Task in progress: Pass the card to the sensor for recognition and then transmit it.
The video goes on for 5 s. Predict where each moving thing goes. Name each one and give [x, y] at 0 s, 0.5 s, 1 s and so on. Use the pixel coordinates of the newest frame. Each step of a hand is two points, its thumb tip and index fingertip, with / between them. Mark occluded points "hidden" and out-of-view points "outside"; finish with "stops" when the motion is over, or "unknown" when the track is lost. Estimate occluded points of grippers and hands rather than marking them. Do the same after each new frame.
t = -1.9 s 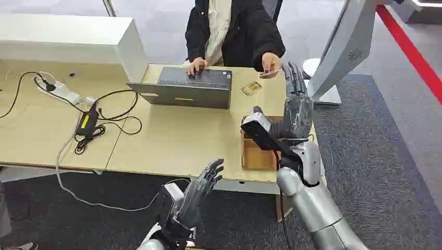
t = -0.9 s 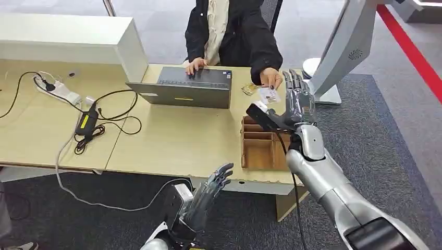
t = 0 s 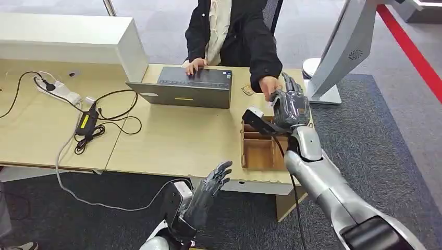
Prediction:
white ID card: [274, 102] [275, 102] [312, 111] [341, 116] [340, 135] [337, 160] [332, 159] [327, 158] [324, 157] [323, 153] [317, 155]
left robot hand: [199, 184]/[231, 162] [199, 184]/[231, 162] [193, 186]/[221, 167] [191, 189]/[218, 169] [193, 190]/[220, 170] [193, 191]/[222, 171] [193, 191]/[221, 172] stops
right robot hand: [274, 104]/[274, 95] [274, 104]/[271, 96] [310, 114]/[315, 102] [340, 122]/[348, 107] [338, 140]/[345, 126] [336, 163]/[340, 152] [331, 162]/[336, 150] [327, 162]/[332, 148] [324, 160]/[329, 146] [323, 157]/[329, 144] [318, 159]/[323, 148]
human hand on the left: [206, 64]/[196, 70] [206, 64]/[196, 70] [199, 57]/[192, 63] outside outside outside outside outside outside outside outside
human hand on the right: [267, 98]/[274, 96] [271, 84]/[271, 91] [274, 73]/[278, 80] [261, 84]/[264, 87] stops

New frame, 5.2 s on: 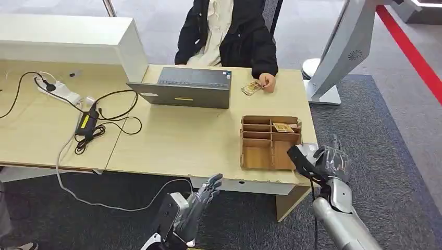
white ID card: [314, 156] [311, 152] [312, 113] [285, 92] [276, 97] [280, 100] [280, 95] [267, 89] [254, 83] [252, 89] [250, 90]
left robot hand: [193, 193]/[222, 175] [195, 193]/[224, 175] [195, 194]/[226, 175] [205, 191]/[236, 174] [211, 193]/[244, 177] [212, 191]/[245, 177] [214, 192]/[248, 177] [211, 193]/[243, 177] [209, 193]/[238, 177] stops
right robot hand: [316, 160]/[320, 149] [311, 155]/[317, 144] [311, 116]/[313, 103] [285, 97]/[282, 83] [276, 101]/[274, 89] [280, 104]/[282, 90] [281, 108]/[288, 81] [279, 109]/[286, 74] [276, 110]/[284, 68] [279, 130]/[289, 92] [277, 143]/[290, 106]
human hand on the right: [262, 85]/[264, 88] [262, 85]/[264, 88] [263, 86]/[265, 88] [255, 55]/[260, 58] [264, 74]/[267, 95] [274, 99]/[277, 104] [277, 93]/[272, 99] [267, 85]/[267, 90] [256, 77]/[261, 82] [253, 84]/[260, 88] [244, 82]/[254, 90]

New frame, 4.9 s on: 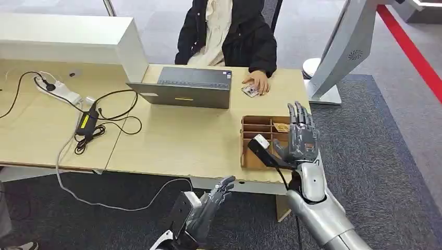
white ID card: [251, 90] [249, 89] [252, 86] [255, 83] [256, 82] [256, 82] [256, 82] [256, 82] [256, 82] [254, 84] [253, 86]
grey card reader: [310, 160] [310, 160] [310, 160] [310, 160] [310, 160] [310, 160] [310, 160] [311, 159] [314, 159] [319, 158] [319, 158]
left robot hand: [206, 193]/[235, 177] [207, 194]/[236, 179] [207, 195]/[239, 180] [208, 196]/[241, 181] [208, 198]/[240, 183] [206, 199]/[238, 184] [202, 199]/[233, 183] [200, 199]/[229, 182] stops
right robot hand: [276, 141]/[289, 104] [280, 149]/[291, 114] [281, 148]/[290, 112] [282, 147]/[288, 110] [280, 145]/[286, 109] [279, 142]/[286, 106] [278, 139]/[283, 107] [278, 130]/[280, 115] [280, 130]/[282, 116] [282, 130]/[284, 116] [283, 125]/[285, 112]
human hand on the right: [244, 82]/[255, 90] [247, 84]/[251, 88] [249, 81]/[255, 86] [252, 78]/[258, 83] stops

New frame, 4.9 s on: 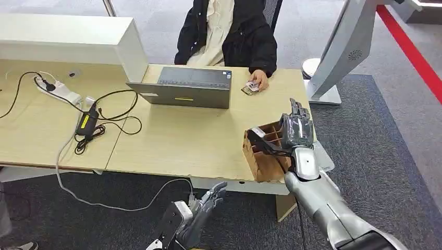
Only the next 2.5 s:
gold card: hidden hidden hidden hidden [280, 87] [266, 66]
left robot hand: [197, 200]/[227, 184] [201, 202]/[232, 185] [207, 199]/[242, 184] [213, 197]/[248, 182] [218, 195]/[253, 181] [218, 195]/[251, 181]
right robot hand: [282, 130]/[284, 116] [289, 107]/[288, 94] [291, 86]/[290, 72] [286, 85]/[288, 68] [280, 88]/[284, 68] [263, 88]/[269, 47]
human hand on the right: [251, 79]/[256, 85] [260, 69]/[269, 80] [279, 69]/[281, 89] [280, 76]/[281, 91] [276, 84]/[278, 92] [265, 68]/[268, 73]

